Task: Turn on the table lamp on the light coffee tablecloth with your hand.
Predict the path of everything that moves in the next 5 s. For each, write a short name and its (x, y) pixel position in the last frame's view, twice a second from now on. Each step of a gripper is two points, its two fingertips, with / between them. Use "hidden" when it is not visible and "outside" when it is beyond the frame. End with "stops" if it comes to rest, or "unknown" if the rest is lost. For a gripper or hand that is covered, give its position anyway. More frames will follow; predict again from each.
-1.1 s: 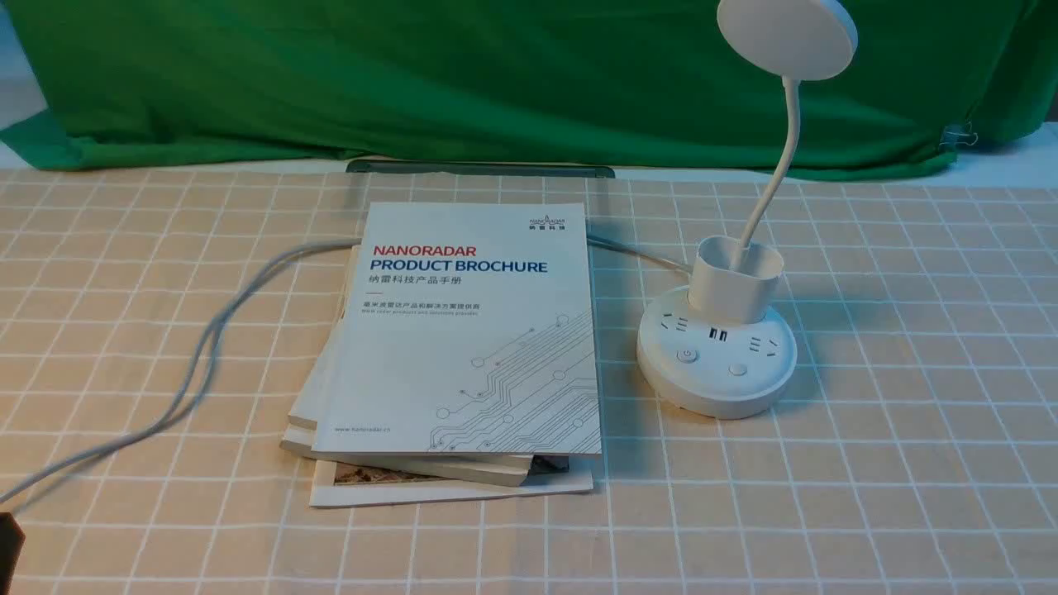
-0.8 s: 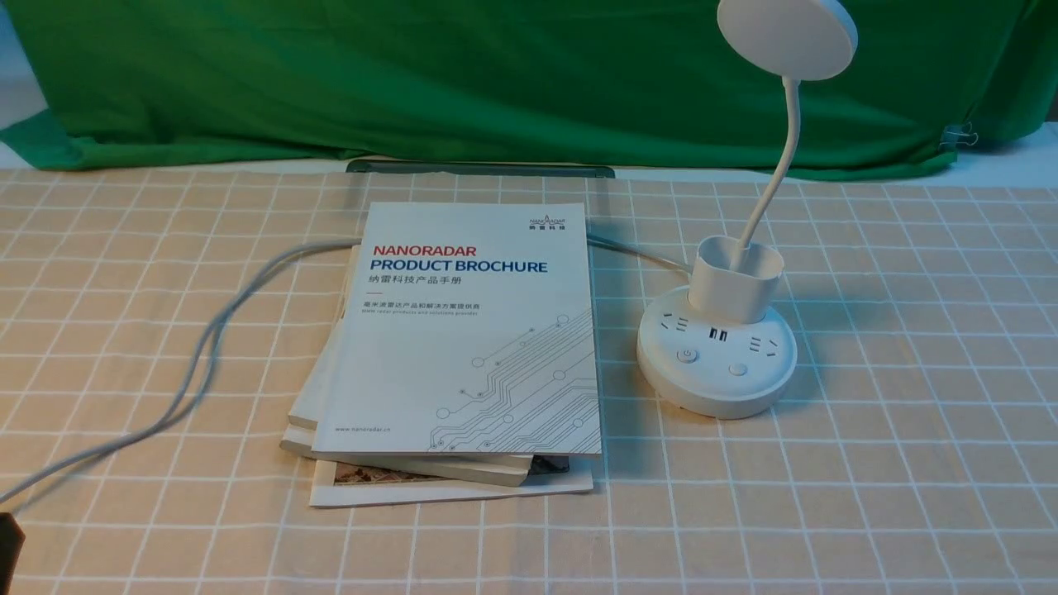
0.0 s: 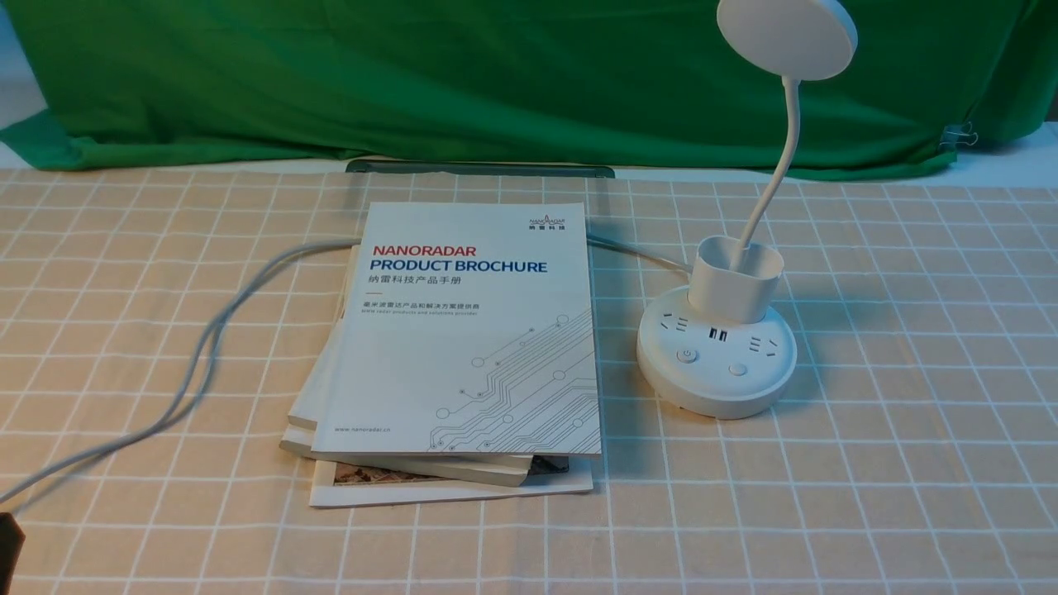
robot's right gripper: outside outside outside outside outside (925, 352)/(928, 349) (776, 338)/(779, 335) (739, 346)/(742, 344) (737, 360)/(740, 358) (736, 366)/(739, 364) (736, 374)/(739, 371)

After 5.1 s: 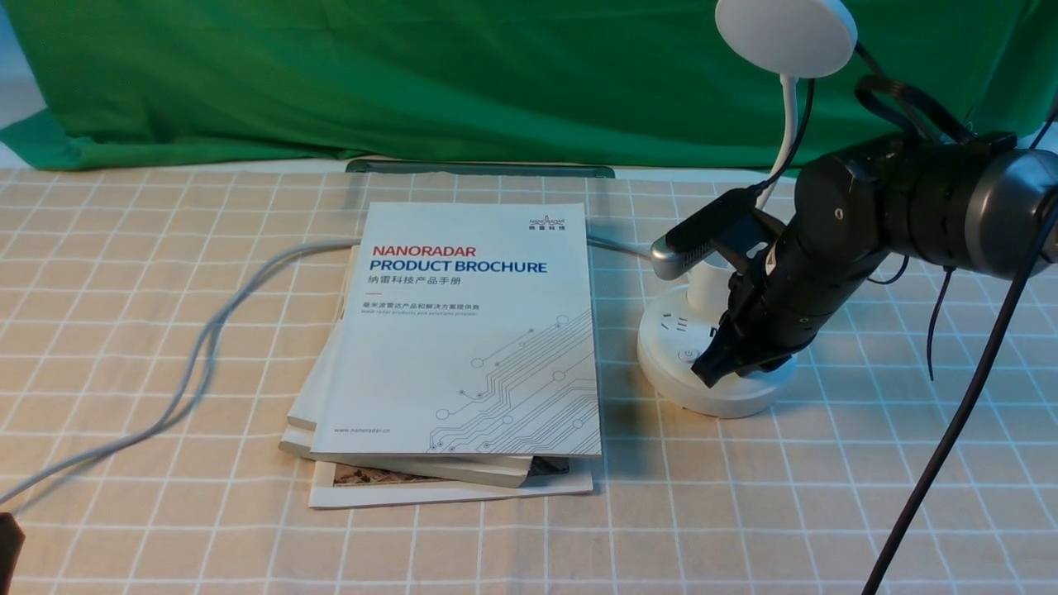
robot's right gripper: (734, 378)/(737, 376) (744, 373)/(748, 371) (908, 297)/(913, 294) outside outside outside outside outside stops

